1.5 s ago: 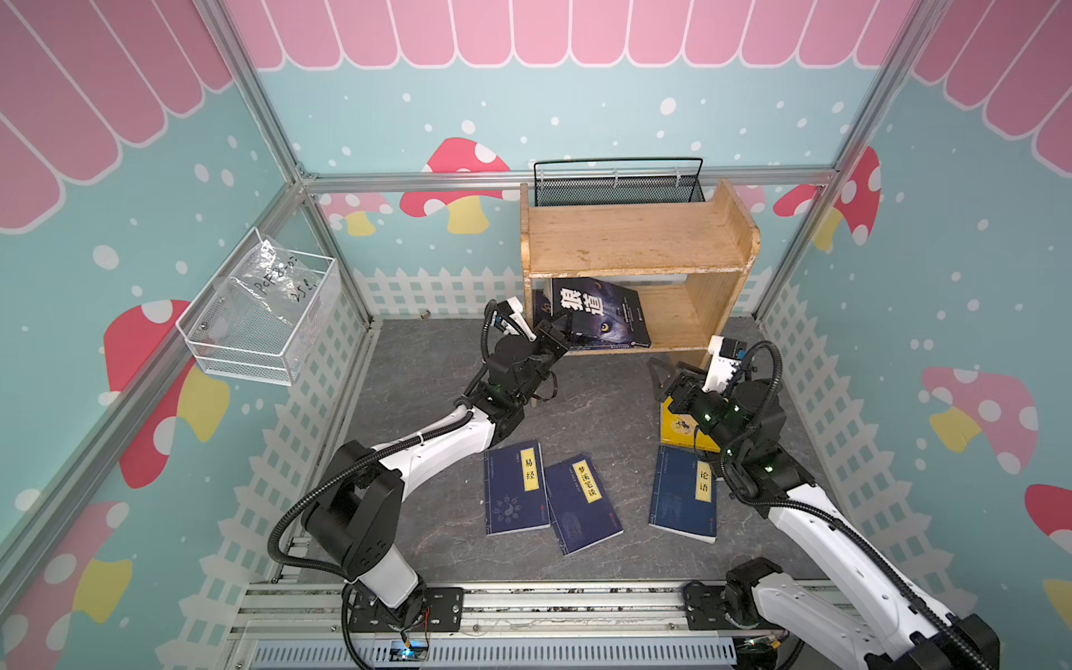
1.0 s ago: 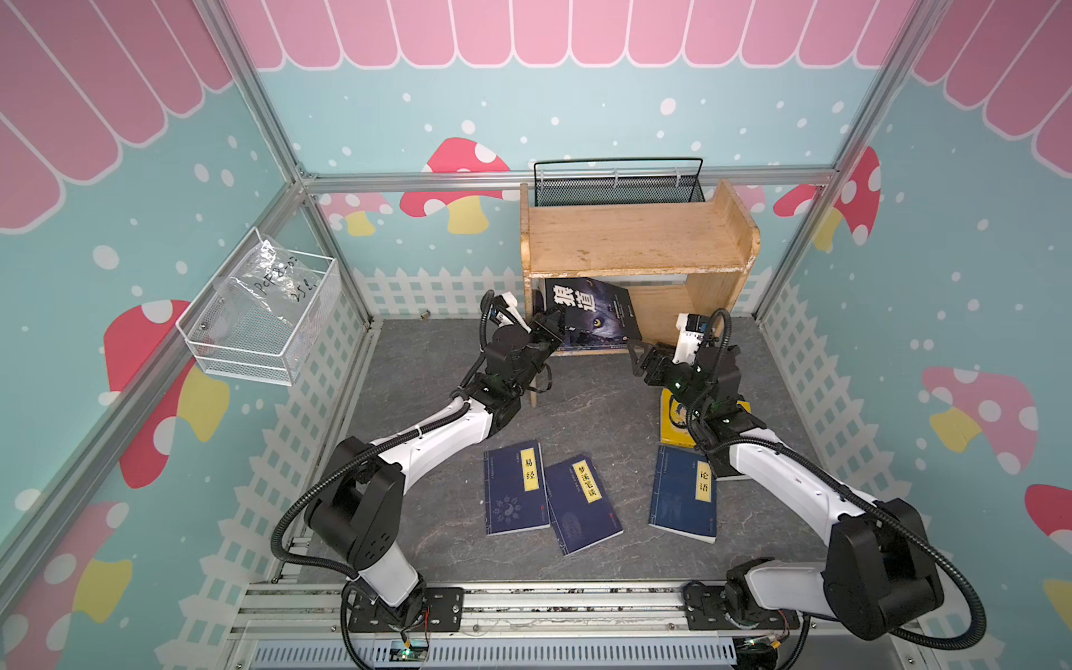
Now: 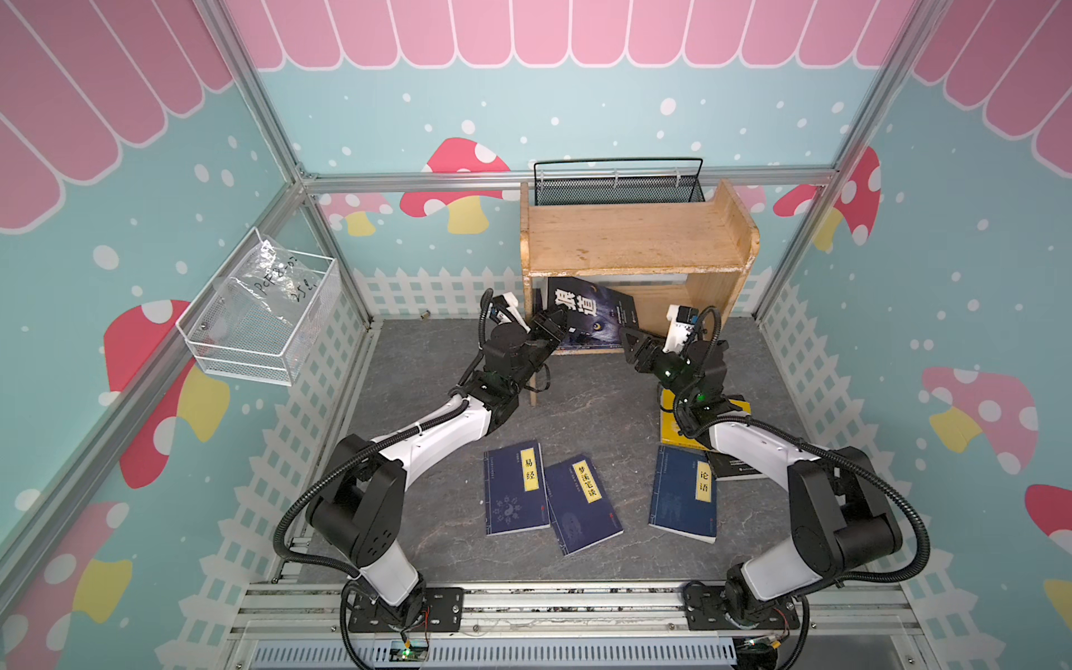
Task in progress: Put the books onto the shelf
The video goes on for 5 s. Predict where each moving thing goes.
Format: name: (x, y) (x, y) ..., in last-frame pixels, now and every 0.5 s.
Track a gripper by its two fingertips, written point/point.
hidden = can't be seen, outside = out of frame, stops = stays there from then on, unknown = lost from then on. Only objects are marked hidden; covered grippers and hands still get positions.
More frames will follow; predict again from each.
robot's left gripper: (558, 314)/(565, 306) (546, 327)/(564, 306) (493, 326)/(529, 313) (518, 353)/(553, 365) (523, 350)/(553, 360) (525, 345)/(552, 352) (525, 341)/(548, 346) (525, 340)/(546, 343) (524, 339)/(545, 343) (503, 342)/(539, 348) (576, 414)/(609, 423)
robot's right gripper: (622, 328)/(636, 332) (620, 327)/(632, 332) (620, 327)/(632, 332) (619, 331)/(640, 327) (617, 339)/(640, 330) (616, 347)/(636, 338) (616, 348)/(634, 341) (616, 344)/(632, 337) (614, 343)/(631, 336) (629, 350)/(654, 342) (669, 402)/(703, 413)

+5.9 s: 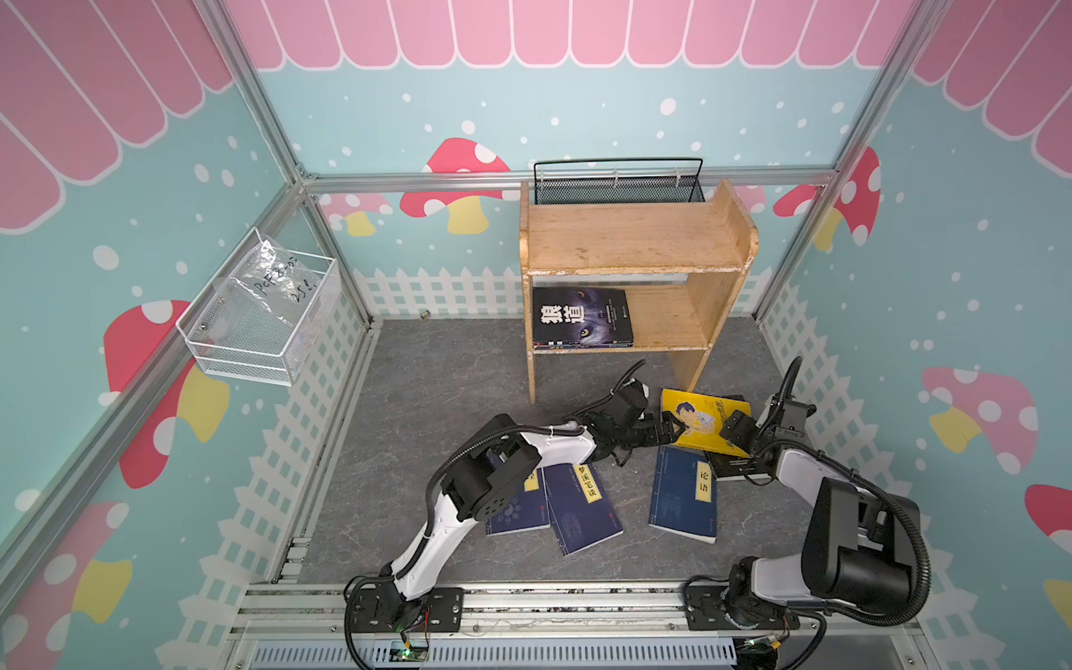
yellow book: (705, 422) (697, 420) (685, 426) (657, 421) (624, 392) (606, 373) (600, 370) (598, 368) (598, 365) (596, 361) (586, 370)
robot's left gripper: (653, 434)/(685, 428) (667, 434)/(689, 427) (670, 423)/(673, 422) (627, 448)/(630, 448) (585, 396)/(588, 396) (578, 392)/(580, 392) (573, 386)/(575, 385) (572, 386)/(574, 385) (569, 383)/(571, 382) (565, 376)/(574, 373) (511, 360)/(529, 352)
robot's right gripper: (727, 420)/(755, 442) (718, 418)/(740, 434) (714, 411)/(733, 425) (711, 388)/(730, 399) (702, 393)/(714, 398) (654, 399)/(661, 400) (641, 393)/(648, 395) (634, 401)/(640, 407) (639, 397)/(640, 399) (642, 388)/(642, 390) (638, 363)/(638, 364)

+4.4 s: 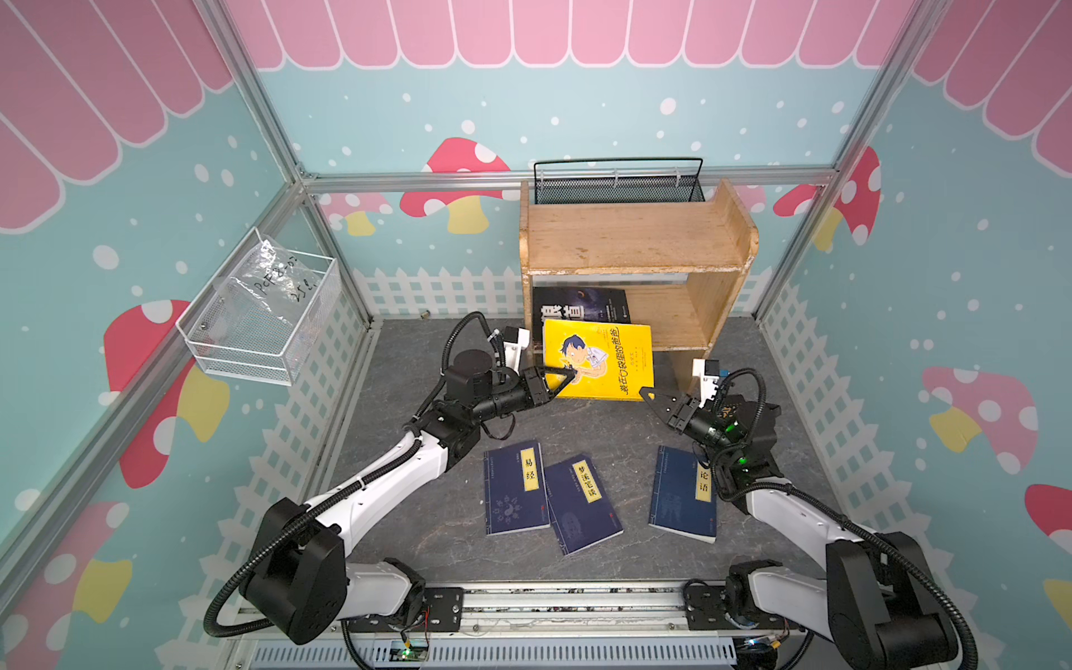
yellow book: (598, 360) (586, 365) (586, 399) (591, 389) (601, 377) (614, 346) (609, 326) (604, 315) (597, 311) (589, 308) (583, 306)
robot's left gripper: (567, 377)/(574, 375) (514, 363)/(532, 355) (515, 374)/(531, 364) (557, 445)/(578, 434) (577, 429)/(594, 417) (585, 375)/(599, 365) (566, 339)/(581, 324) (506, 321)/(526, 304) (480, 342)/(502, 324) (472, 347)/(492, 329) (468, 350)/(488, 332)
robot's right gripper: (641, 390)/(642, 392) (640, 362)/(640, 364) (637, 370)/(637, 371) (644, 361)/(644, 362) (657, 354)/(656, 356) (682, 340)/(680, 341) (670, 333)/(669, 335) (661, 315)/(661, 318) (640, 303)/(639, 306) (637, 309)/(637, 312) (631, 308)/(631, 311)

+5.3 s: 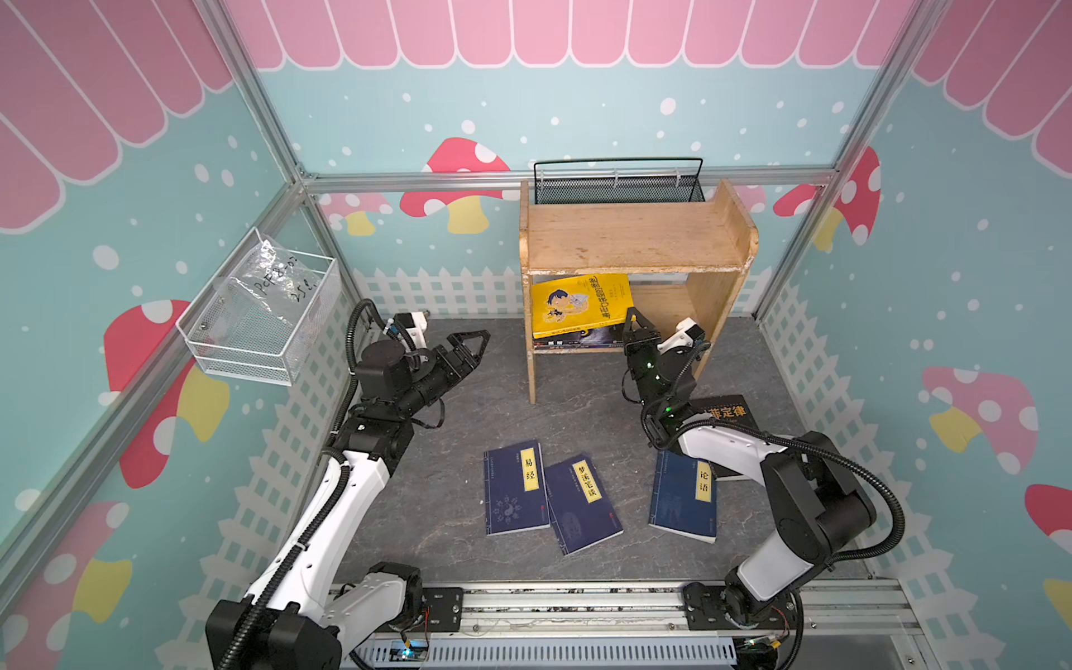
robot's left gripper: (466, 353)/(487, 335) (467, 355)/(487, 337) (468, 355)/(486, 336) (470, 355)/(488, 336) (479, 354)/(494, 334) (485, 353)/(498, 333) (481, 365)/(501, 348) (546, 407)/(577, 406) (618, 435)/(653, 438) (630, 438)/(664, 439) (635, 439)/(669, 438)
robot's right gripper: (631, 310)/(630, 312) (630, 313)/(630, 316) (631, 313)/(631, 316) (630, 315)/(630, 318) (625, 321)/(627, 332) (637, 318)/(646, 334) (637, 321)/(659, 329) (684, 364)/(721, 378) (732, 411)/(763, 436) (738, 404)/(769, 424) (723, 407)/(748, 422)

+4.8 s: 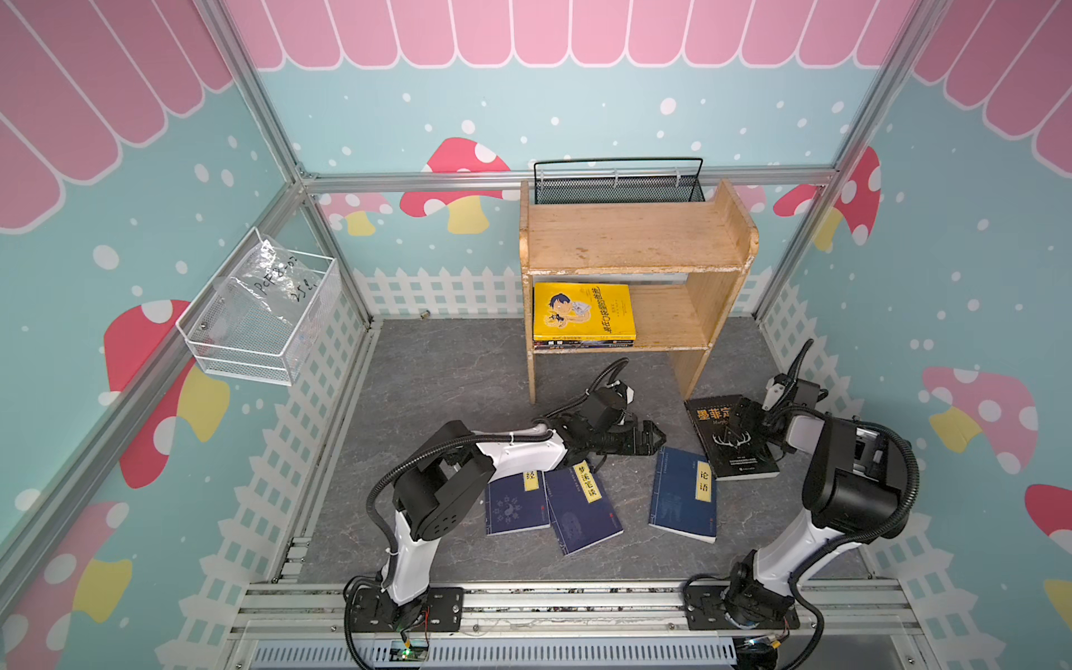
black book with antlers: (730, 437) (705, 438) (685, 441) (672, 440) (665, 438) (661, 441) (644, 421) (614, 378) (591, 342) (590, 332) (590, 326)
robot's left gripper: (631, 439)/(666, 439) (640, 441)/(674, 438) (643, 441)/(674, 434) (640, 442)/(662, 432) (644, 428)/(658, 419) (641, 431)/(646, 427) (632, 430)/(635, 428) (600, 395)/(603, 394) (569, 338)/(572, 336) (564, 320)/(566, 317) (568, 323)/(569, 321)
robot's right gripper: (731, 409)/(759, 426) (705, 410)/(726, 422) (675, 418)/(694, 427) (667, 418)/(685, 427) (661, 420)/(678, 429) (659, 420)/(674, 430) (662, 403)/(676, 411) (681, 374)/(697, 382) (672, 373)/(674, 379) (624, 377)/(622, 387) (604, 370)/(602, 381)

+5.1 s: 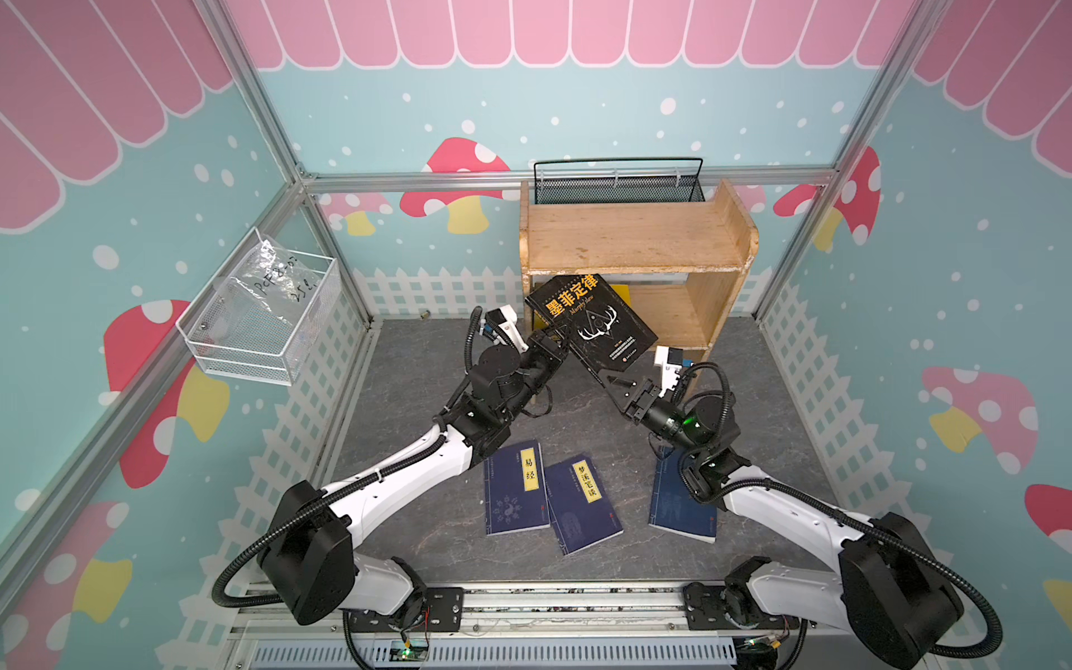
black book with antlers: (591, 325) (593, 318) (620, 312) (603, 310) (592, 310) stops
robot's left gripper: (569, 324)/(570, 321) (570, 323)/(572, 320) (556, 336)/(569, 321) (508, 359)/(526, 345) (470, 364)/(491, 349) (464, 368)/(485, 352) (470, 371)/(492, 355) (477, 374)/(499, 358) stops
robot's right gripper: (601, 371)/(600, 381) (608, 362)/(607, 364) (630, 343)/(631, 345) (624, 340)/(625, 342) (626, 332)/(627, 334) (621, 331)/(623, 335) (624, 324)/(631, 331) (629, 323)/(645, 332) (638, 351)/(655, 354) (639, 351)/(657, 347) (639, 346)/(651, 343)

